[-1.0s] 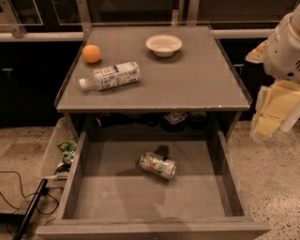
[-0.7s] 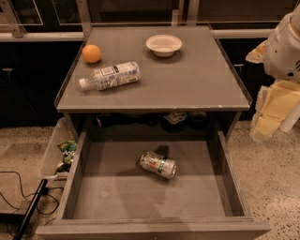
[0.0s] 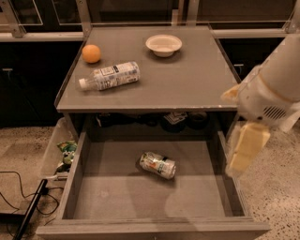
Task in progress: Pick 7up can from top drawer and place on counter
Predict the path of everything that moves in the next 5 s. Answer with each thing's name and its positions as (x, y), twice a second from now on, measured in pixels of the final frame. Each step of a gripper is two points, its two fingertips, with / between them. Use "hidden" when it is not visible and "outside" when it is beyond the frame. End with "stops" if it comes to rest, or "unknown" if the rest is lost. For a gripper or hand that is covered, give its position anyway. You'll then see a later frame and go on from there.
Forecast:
robot gripper with yellow fingers: (231, 174)/(222, 97) (217, 188)/(209, 113) (204, 201)/(197, 129) (192, 208)/(187, 140) (181, 202)/(182, 142) (170, 196)/(176, 142) (159, 191)/(170, 141) (154, 189)/(166, 145) (148, 187)/(162, 149) (149, 179)/(159, 155) (152, 178)/(160, 157)

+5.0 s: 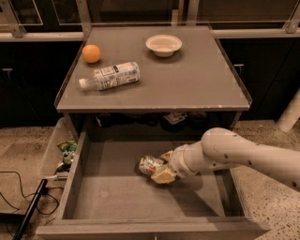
7up can: (157, 169) (165, 163) (175, 151) (185, 134) (194, 111) (193, 106) (189, 93) (183, 77) (178, 60) (181, 67) (183, 74)
robot gripper with yellow fingers: (152, 178)/(160, 157) (159, 172)/(166, 150) (171, 163)/(175, 139) (182, 147)/(186, 120) (189, 124)/(194, 97) (188, 119)/(193, 91) (185, 105)/(190, 79) (180, 87)/(185, 63) (175, 69)/(180, 47) (178, 76)/(184, 55) (180, 82)/(184, 62)

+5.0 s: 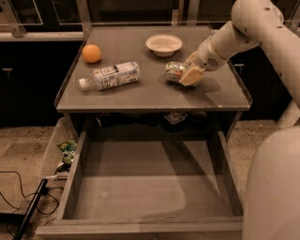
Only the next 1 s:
robot gripper with yellow fingers: (180, 82)/(184, 62) (179, 84)/(184, 63) (179, 91)/(183, 65)

